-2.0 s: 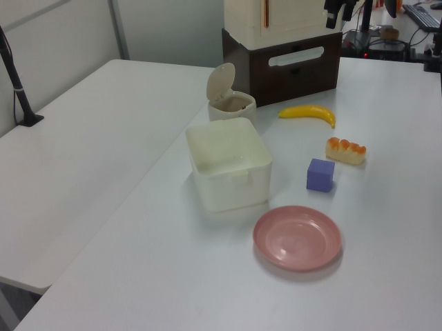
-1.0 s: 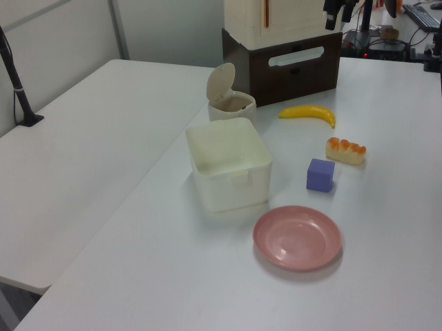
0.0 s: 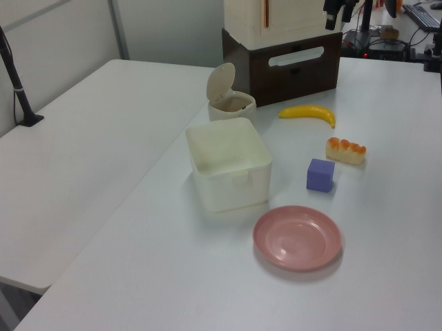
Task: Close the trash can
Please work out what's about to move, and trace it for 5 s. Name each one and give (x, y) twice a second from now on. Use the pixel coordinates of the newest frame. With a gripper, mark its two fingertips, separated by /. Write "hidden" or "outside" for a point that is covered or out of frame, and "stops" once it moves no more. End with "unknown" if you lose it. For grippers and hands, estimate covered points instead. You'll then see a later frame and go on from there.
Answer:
gripper: (345, 22)/(330, 30) (345, 22)/(330, 30) (345, 23)/(329, 30) (342, 26)/(328, 34) (302, 40)/(298, 44) (251, 62)/(251, 62) (225, 53)/(224, 53) (209, 47)/(209, 47) (211, 57)/(210, 57) (214, 70)/(214, 70) (220, 75)/(220, 75)

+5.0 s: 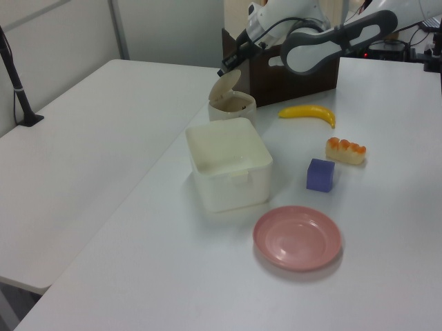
small cream trash can: (231, 106) (232, 109) (232, 113) (232, 114) (232, 116) stops
gripper: (220, 75)/(220, 75) (231, 78)/(231, 78) (236, 87)/(236, 87) (241, 98)/(241, 98) (241, 99)/(240, 100) (236, 106)/(236, 106) (235, 107)/(235, 107) (238, 102)/(238, 102) (255, 83)/(255, 83) (293, 57)/(293, 57) (331, 32)/(329, 34)

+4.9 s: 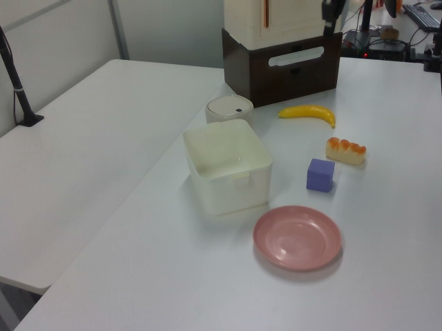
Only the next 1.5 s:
gripper: (327, 35)/(326, 36) (338, 24)/(328, 34) (329, 21)/(317, 31) (340, 27)/(328, 35)

